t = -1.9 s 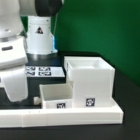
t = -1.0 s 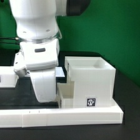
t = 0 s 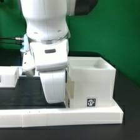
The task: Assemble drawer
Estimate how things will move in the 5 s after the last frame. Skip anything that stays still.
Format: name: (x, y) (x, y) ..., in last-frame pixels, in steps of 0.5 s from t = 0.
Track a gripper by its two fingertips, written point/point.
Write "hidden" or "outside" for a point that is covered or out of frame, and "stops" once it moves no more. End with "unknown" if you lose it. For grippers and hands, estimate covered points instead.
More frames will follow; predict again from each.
gripper: (55, 101)/(53, 85) (40, 90)/(40, 76) (33, 79)/(35, 67) (33, 79)/(35, 67) (17, 71)/(31, 63) (12, 70)/(32, 63) (11, 68)/(33, 66) (9, 69)/(30, 67) (10, 71)/(31, 69) (10, 74)/(30, 73) (9, 79)/(29, 78)

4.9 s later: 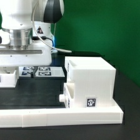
white drawer with knob: (0, 77) (1, 77) (2, 77) (4, 77) (9, 71) (14, 71) (18, 73) (21, 74) (23, 75) (24, 76) (26, 76)
gripper: (10, 78)/(30, 78) (10, 79)/(26, 78) (17, 79)/(20, 78) (18, 79)/(19, 78) (27, 67)/(29, 66) (27, 67)/(29, 67) (26, 69)/(26, 68) (24, 69)/(25, 69) (23, 70)/(23, 70) (23, 73)/(23, 73) (28, 74)/(28, 74)

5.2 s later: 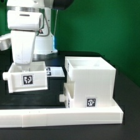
white drawer with knob: (27, 77) (26, 79) (20, 78) (23, 78) (33, 79) (41, 80) (47, 81) (48, 81) (47, 81) (44, 82) (44, 82)
gripper: (25, 74)/(25, 74) (24, 76)/(24, 75) (19, 76)/(19, 75) (20, 76)/(20, 76) (31, 78)/(32, 77) (36, 78)/(36, 78) (46, 79)/(46, 78) (46, 79)/(46, 79) (44, 79)/(45, 79) (42, 79)/(42, 78) (42, 79)/(42, 78)

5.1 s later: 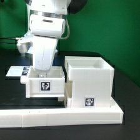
white drawer with knob: (45, 82) (45, 82) (52, 84) (54, 85) (54, 85) (54, 85) (55, 84) (55, 84) (55, 85) stops
gripper: (42, 78)/(42, 78) (42, 78)/(42, 78) (47, 80)/(47, 80) (47, 81)/(47, 80) (47, 80)/(47, 79) (47, 80)/(47, 80) (48, 80)/(48, 79) (49, 81)/(49, 80) (50, 81)/(50, 81) (53, 81)/(53, 81) (52, 81)/(52, 81)

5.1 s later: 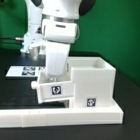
white drawer housing: (89, 84) (89, 84) (88, 84) (87, 84) (87, 84) (84, 83) (81, 81) (80, 81) (79, 80) (79, 80) (80, 81)
white drawer with knob: (84, 98) (83, 98) (82, 98) (81, 98) (81, 98) (78, 97) (76, 95) (75, 95) (74, 94) (74, 94) (75, 96)
white drawer with knob: (56, 86) (56, 86) (55, 86) (55, 86) (55, 86) (53, 86) (52, 85) (51, 84) (50, 84) (49, 84) (49, 86)
gripper: (52, 81)/(52, 81) (51, 82)/(51, 81) (49, 82)/(49, 81) (48, 82)/(48, 81) (48, 82)/(47, 81) (44, 82)/(44, 81) (42, 83)/(41, 82) (40, 83)/(39, 82) (39, 83)/(39, 83) (38, 83)/(38, 83) (45, 77)/(37, 73)

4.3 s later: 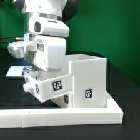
white drawer housing: (79, 80) (79, 81) (80, 82) (80, 83) (80, 83) (80, 83) (80, 83) (80, 83) (81, 83) (83, 82) (82, 82)
white drawer with knob: (74, 94) (75, 95) (75, 97) (76, 97) (76, 97) (76, 97) (76, 97) (76, 97) (77, 97) (78, 97) (78, 97)
white drawer with knob: (49, 84) (49, 85) (49, 87) (49, 87) (49, 87) (49, 87) (49, 87) (49, 87) (54, 85) (62, 82) (62, 83)
gripper: (38, 83)/(38, 83) (44, 81)/(38, 77) (34, 68)/(27, 64) (22, 70)/(14, 65) (21, 78)/(12, 71) (9, 79)/(1, 70) (8, 82)/outside (13, 89)/(5, 78) (21, 90)/(13, 79) (30, 87)/(25, 76) (30, 87)/(26, 76)

